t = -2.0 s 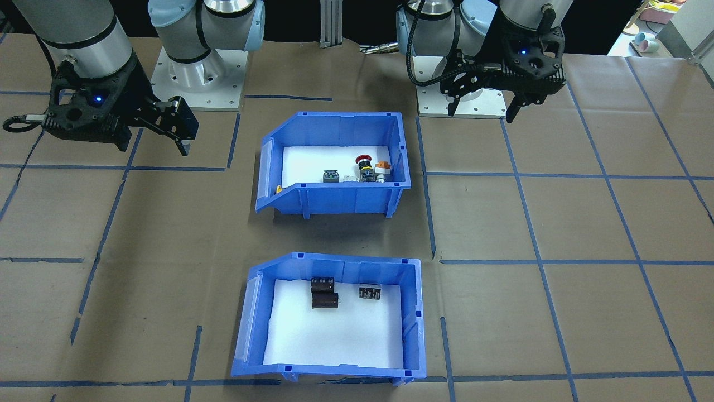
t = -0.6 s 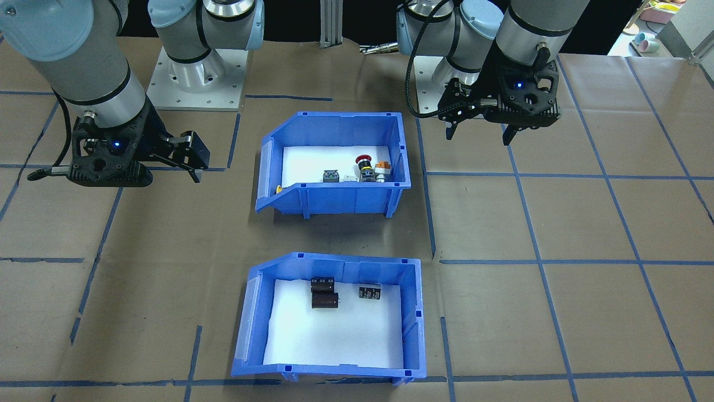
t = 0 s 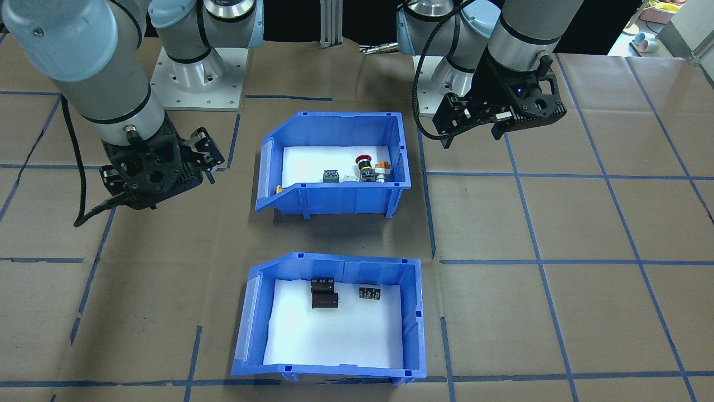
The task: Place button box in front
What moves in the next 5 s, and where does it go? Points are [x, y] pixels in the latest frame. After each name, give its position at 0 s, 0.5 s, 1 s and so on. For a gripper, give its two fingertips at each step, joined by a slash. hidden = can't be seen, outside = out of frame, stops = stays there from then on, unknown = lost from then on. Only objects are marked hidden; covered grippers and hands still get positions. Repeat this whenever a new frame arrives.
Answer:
blue bin with push buttons: [335, 165] [335, 165] [335, 165] [335, 165] [335, 165] [335, 165] [335, 165] [335, 165] [332, 168] [329, 178] [321, 232]
blue bin with black capacitors: [331, 318] [331, 318] [331, 318] [331, 318] [331, 318] [331, 318] [326, 319] [308, 322] [215, 323] [122, 319] [105, 290]
robot's left gripper: [493, 140]/[446, 147] [464, 119]/[434, 143] [416, 94]/[403, 126] [386, 83]/[385, 116] [363, 100]/[365, 128] [355, 98]/[356, 126] [354, 105]/[355, 131] [352, 113]/[353, 136] [349, 131]/[349, 133] [344, 137]/[344, 137] [354, 167]/[354, 167]
robot's right gripper: [209, 182]/[155, 205] [239, 208]/[199, 249] [285, 222]/[264, 271] [328, 220]/[325, 269] [354, 239]/[356, 284] [352, 263]/[352, 281] [346, 270]/[346, 274] [328, 269]/[328, 272] [242, 274]/[241, 278] [142, 264]/[141, 268] [98, 242]/[97, 246]

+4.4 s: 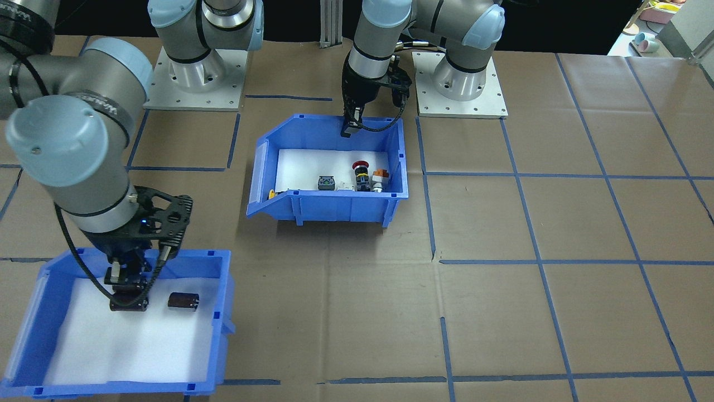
blue bin with push buttons: [330, 171] [322, 225] [315, 278] [309, 303] [305, 317] stops
blue bin with black capacitors: [124, 323] [108, 294] [92, 266] [86, 255] [84, 251] [113, 230] [143, 208] [175, 190] [219, 189] [263, 189] [295, 189]
robot's left gripper: [344, 137]/[344, 137] [354, 160]/[354, 160] [339, 224]/[339, 224] [324, 264]/[323, 278] [333, 252]/[332, 290] [374, 201]/[357, 235] [450, 104]/[410, 121] [484, 74]/[434, 70] [507, 76]/[457, 69] stops
robot's right gripper: [154, 266]/[152, 271] [100, 246]/[98, 250] [101, 215]/[100, 219] [95, 205]/[94, 209] [99, 203]/[97, 207] [115, 186]/[113, 189] [144, 162]/[143, 165] [186, 148]/[185, 152] [240, 138]/[239, 141] [291, 144]/[290, 147] [305, 153]/[304, 156]

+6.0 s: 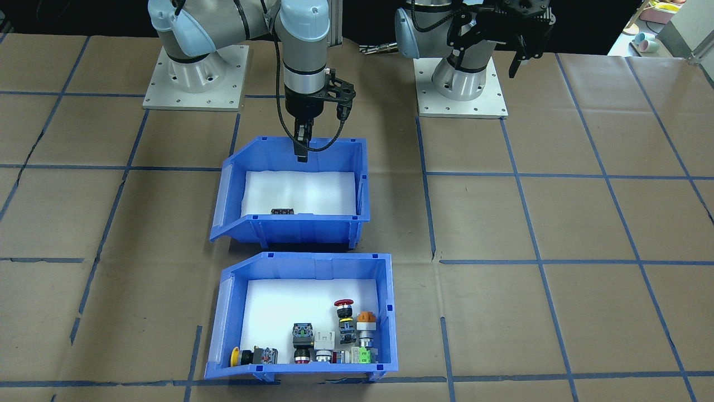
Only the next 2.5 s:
robot's right gripper: [307, 131]/[302, 159] [282, 118]/[270, 148] [219, 143]/[182, 171] [196, 159]/[142, 174] [186, 175]/[127, 177] [187, 176]/[130, 173]

